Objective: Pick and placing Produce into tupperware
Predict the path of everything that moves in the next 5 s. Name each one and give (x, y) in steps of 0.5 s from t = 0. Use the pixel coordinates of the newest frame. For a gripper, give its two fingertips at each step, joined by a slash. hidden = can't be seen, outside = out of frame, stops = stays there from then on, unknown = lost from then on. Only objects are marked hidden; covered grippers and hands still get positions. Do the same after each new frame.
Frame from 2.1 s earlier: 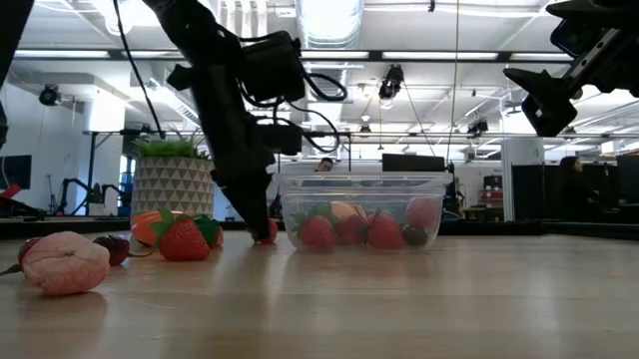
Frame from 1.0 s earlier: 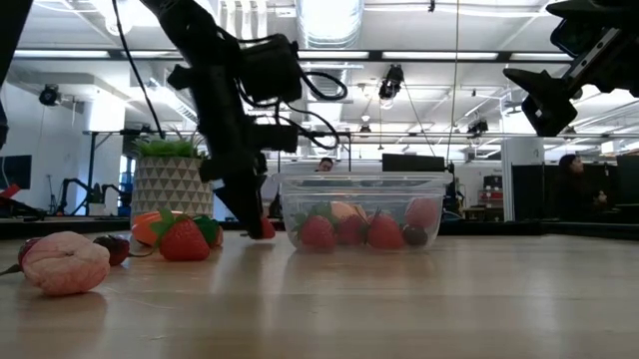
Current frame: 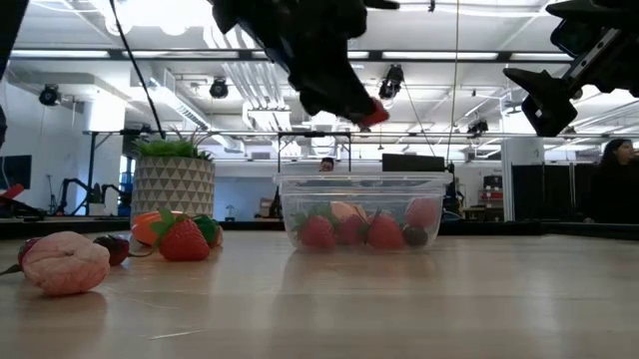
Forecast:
orange toy carrot: (173, 229) (173, 229) (173, 229) (173, 229) (174, 229) (198, 208) (312, 110) (346, 178) (355, 205) stops
robot's left gripper: (369, 107)/(370, 97) (328, 116)/(328, 105) (191, 179)/(153, 177) (184, 203)/(146, 204) (184, 241)/(154, 247) (185, 235)/(169, 239) (314, 87)/(308, 81) (357, 137)/(357, 137) (257, 161)/(231, 165) (232, 216)/(200, 223) (229, 233)/(210, 240)

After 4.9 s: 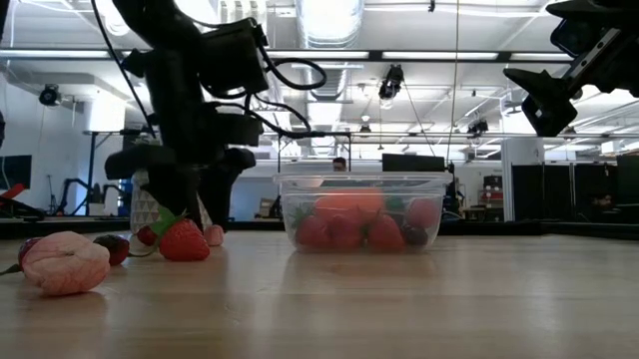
small pink fruit segment: (212, 235) (222, 230) (307, 106) hidden hidden hidden hidden hidden hidden hidden hidden
red cherry: (148, 235) (148, 235) (148, 235) (148, 235) (148, 235) (157, 227) (171, 214) (218, 160) hidden hidden hidden
robot's left gripper: (229, 231)/(208, 239) (232, 233)/(222, 238) (305, 108)/(302, 108) (288, 138)/(281, 144) (161, 206)/(139, 208) (156, 228)/(134, 231) (162, 255)/(149, 258) (222, 173)/(219, 172) (320, 142)/(319, 139) (212, 154)/(186, 141) (211, 175)/(174, 166)

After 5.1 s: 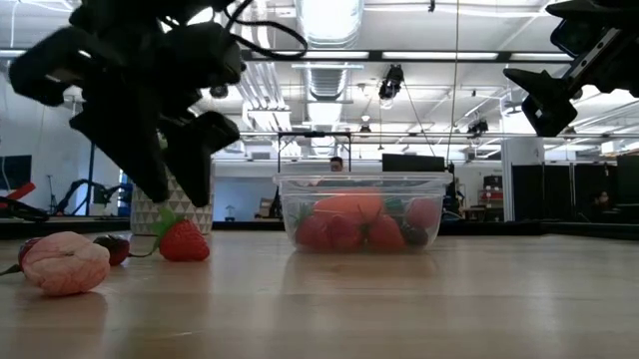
large leafy strawberry: (182, 238) (182, 238) (186, 236) (218, 183) (333, 158) hidden hidden hidden hidden hidden hidden
glossy red cherry: (39, 257) (39, 257) (39, 257) (39, 257) (39, 257) (39, 257) (39, 257) (39, 257) (12, 259) stops
robot's left gripper: (206, 195)/(169, 189) (215, 227)/(184, 228) (209, 236)/(190, 239) (230, 193)/(217, 193) (335, 136)/(338, 137) (210, 138)/(196, 126) (120, 173)/(126, 158) (109, 235)/(134, 226) (59, 264)/(67, 263) outside outside

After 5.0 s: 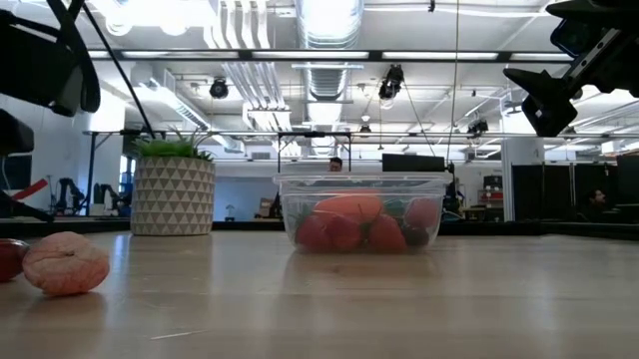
dark red cherry: hidden hidden hidden hidden (2, 182) (249, 110) hidden hidden hidden hidden hidden
glossy red cherry: (7, 259) (7, 259) (7, 259) (7, 259) (7, 259) (7, 259) (7, 259) (7, 259) (7, 259) (21, 261) (36, 262)
robot's left gripper: outside outside outside outside outside (279, 70)/(280, 63) (336, 128)/(346, 115) (123, 137)/(129, 119) outside outside (5, 247)/(11, 234)

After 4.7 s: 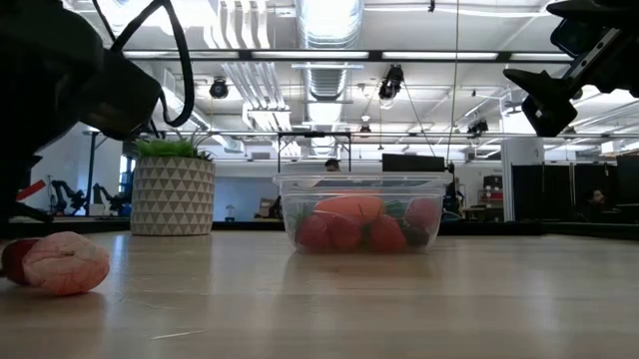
glossy red cherry: (26, 261) (43, 263) (40, 264) (38, 265) hidden hidden hidden hidden hidden hidden hidden
robot's left gripper: outside (20, 248)/(26, 234) (65, 245)/(73, 235) (52, 268)/(58, 258) (62, 261)/(63, 256) (313, 107)/(317, 99) (330, 137)/(342, 120) (170, 168)/(169, 147) (65, 180)/(57, 141) (35, 246)/(12, 211) (57, 293)/(31, 278)

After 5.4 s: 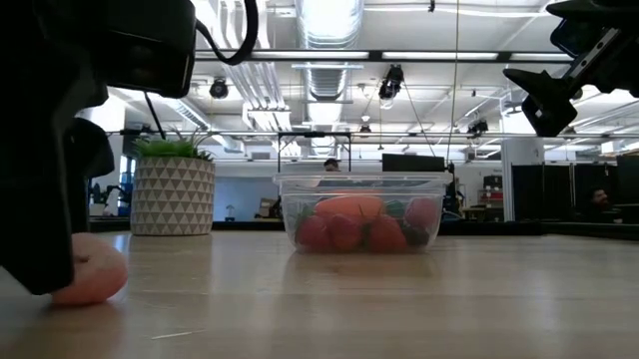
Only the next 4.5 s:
peeled mandarin orange: (81, 269) (155, 236) (252, 196) (349, 156) hidden hidden hidden hidden hidden hidden
robot's left gripper: (83, 286)/(65, 277) (159, 243)/(153, 237) (342, 89)/(349, 80) (347, 142)/(356, 136) (339, 87)/(354, 60) outside (153, 12)/outside (137, 52)/(111, 26) (147, 82)/(122, 60) (154, 99)/(142, 82)

